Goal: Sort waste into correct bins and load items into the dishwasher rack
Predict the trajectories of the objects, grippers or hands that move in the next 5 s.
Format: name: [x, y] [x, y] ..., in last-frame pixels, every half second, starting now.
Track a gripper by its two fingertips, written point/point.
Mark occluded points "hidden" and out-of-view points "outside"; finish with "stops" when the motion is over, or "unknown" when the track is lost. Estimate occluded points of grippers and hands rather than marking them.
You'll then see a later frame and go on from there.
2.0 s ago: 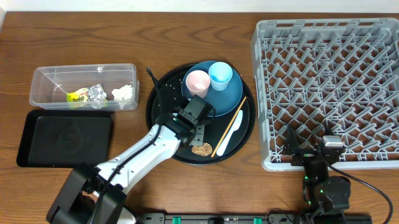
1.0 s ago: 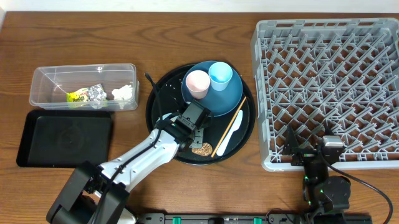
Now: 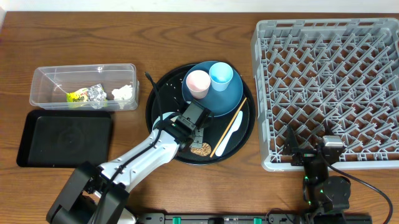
light blue bowl: [171, 129] [171, 129] hidden hidden [82, 126] [69, 125] [59, 119] [52, 121] [47, 119] [43, 117] [46, 118]
white rice: [172, 129] hidden hidden hidden [82, 129] [67, 129] [59, 128] [56, 139] [55, 143] [54, 145] [58, 146]
robot's left gripper: [188, 134]/[189, 134] [186, 131]/[187, 131] [174, 129]/[174, 129] [138, 115]/[138, 114] [90, 110]/[91, 109] [73, 110]/[73, 109] [57, 107]/[57, 107] [47, 112]/[47, 112] [47, 107]/[47, 107] [36, 110]/[36, 110] [41, 112]/[41, 112]

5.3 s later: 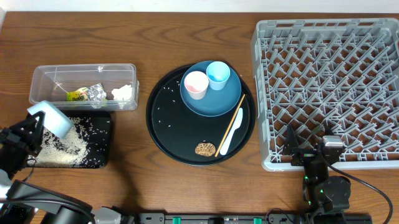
light blue bowl: [50, 119] [51, 115] [49, 116] [55, 119] [44, 111] [59, 107] [107, 97] [155, 106] [168, 120] [175, 124] [175, 125]
robot's left gripper: [43, 113]/[43, 113] [48, 109]/[48, 109] [45, 109]/[45, 109] [49, 113]/[48, 112] [37, 104]/[36, 104] [41, 105]/[41, 104] [112, 80]/[112, 80] [171, 104]/[171, 104] [182, 120]/[182, 120] [172, 117]/[195, 117] [106, 95]/[107, 94]

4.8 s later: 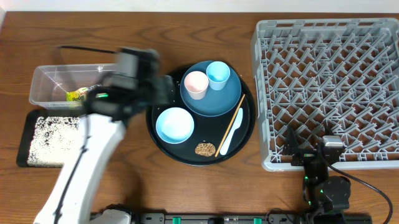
white rice: [61, 146] [61, 146] [61, 146] [61, 146] [61, 145] [62, 142] [64, 139] [64, 134] stops
black rectangular tray: [65, 139] [65, 139] [65, 139] [65, 139] [65, 138] [66, 136] [66, 134] [68, 128] stops
clear plastic bin: [85, 87] [85, 87] [85, 87] [85, 87] [85, 87] [85, 85] [85, 84] [85, 78] stops
robot's left gripper: [146, 87]/[159, 85] [58, 114]/[59, 114] [72, 124]/[72, 124] [76, 130]/[76, 129] [76, 122]/[76, 122] [83, 116]/[83, 116] [83, 108]/[83, 108] [85, 105]/[85, 105] [76, 101]/[77, 100] [137, 122]/[137, 122] [185, 140]/[194, 141]

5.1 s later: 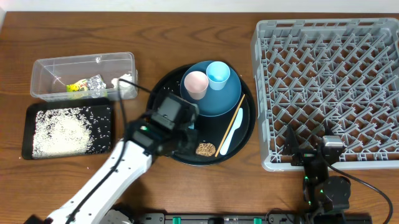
robot's left gripper: [188, 143]/[200, 145] [195, 147]/[222, 156] [195, 151]/[220, 157] [194, 151]/[220, 154] [195, 151]/[220, 154] [195, 150]/[219, 153] [196, 150]/[217, 152] [195, 149]/[215, 151] [197, 149]/[213, 151] [197, 146]/[213, 148] [173, 133]/[189, 132]

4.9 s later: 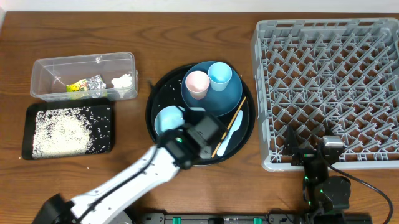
robot's left gripper: [184, 139]/[200, 139] [114, 121]/[128, 113] [61, 137]/[71, 123] [60, 148]/[77, 122] [66, 135]/[82, 107] [113, 136]/[132, 113] [147, 138]/[173, 124] [157, 142]/[184, 131] stops

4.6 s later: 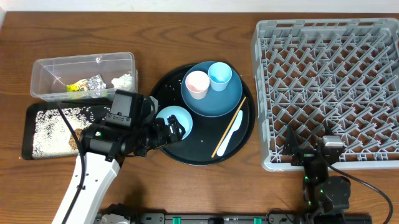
robot's left gripper: [157, 142]/[184, 131] [157, 142]/[184, 131] [157, 142]/[184, 131] [157, 142]/[184, 131] [159, 133]/[185, 123] [166, 104]/[182, 99] [179, 84]/[194, 79] [177, 89]/[191, 83] [186, 89]/[198, 85] [185, 88]/[195, 85] [184, 86]/[193, 83]

